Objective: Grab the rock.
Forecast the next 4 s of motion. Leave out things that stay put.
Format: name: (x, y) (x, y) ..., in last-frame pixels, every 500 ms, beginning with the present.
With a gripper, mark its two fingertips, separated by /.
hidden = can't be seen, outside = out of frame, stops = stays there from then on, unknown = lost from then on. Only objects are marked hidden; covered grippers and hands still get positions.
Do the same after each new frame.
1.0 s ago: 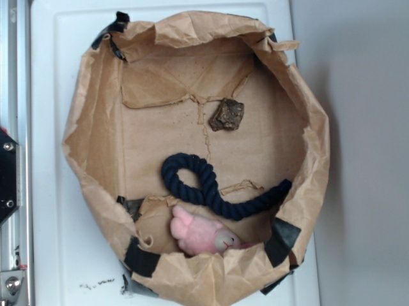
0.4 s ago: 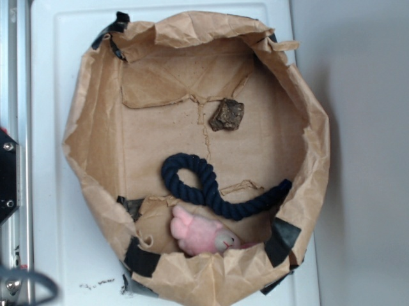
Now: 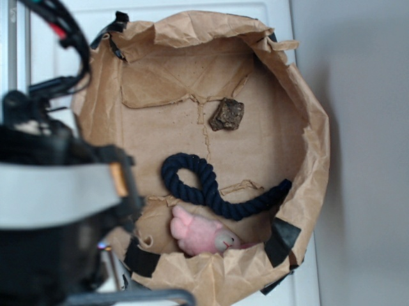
robot gripper: (121, 156)/(121, 220) (199, 122)/(198, 191) (214, 115)/(213, 185) (211, 125)/(210, 185) (244, 115)/(234, 166) (242, 104)/(228, 154) (230, 96)/(215, 145) (225, 100)/(220, 131) (222, 92)/(222, 124)

